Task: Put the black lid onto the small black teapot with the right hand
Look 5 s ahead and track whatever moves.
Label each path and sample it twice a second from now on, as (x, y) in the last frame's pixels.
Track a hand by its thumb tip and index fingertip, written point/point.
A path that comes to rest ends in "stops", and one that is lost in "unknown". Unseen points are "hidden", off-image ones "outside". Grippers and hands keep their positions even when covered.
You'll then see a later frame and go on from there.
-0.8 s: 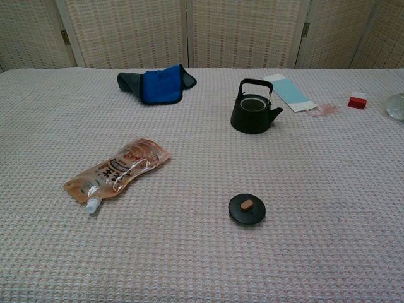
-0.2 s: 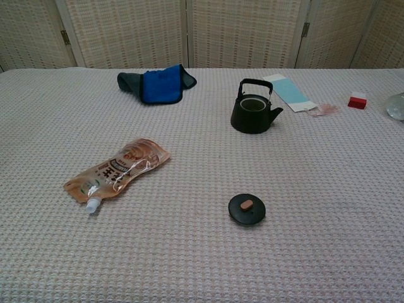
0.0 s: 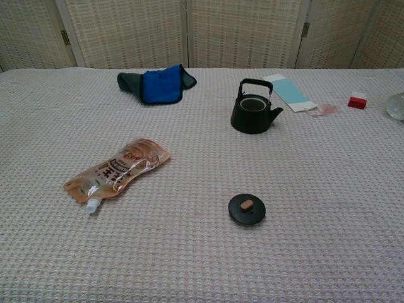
black teapot lid with brown knob: (247, 209) (247, 209) (247, 209) (247, 209) (247, 209) (248, 209) (254, 201) (259, 158) (262, 104) (258, 94) (255, 98)
right robot hand: outside (326, 186)/(270, 133) (304, 212)/(245, 163) (280, 228)/(233, 197) (270, 228)/(231, 204) (264, 228)/(225, 203) (263, 221)/(233, 199) (264, 176)/(241, 155) (266, 118)/(248, 102) (259, 107)/(245, 92) (259, 108)/(243, 92)

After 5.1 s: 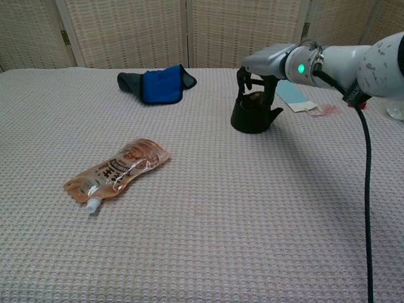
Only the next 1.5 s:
right robot hand: (259, 109)/(242, 92) (261, 104)/(237, 79) (267, 111)/(245, 86) (276, 110)/(252, 84)

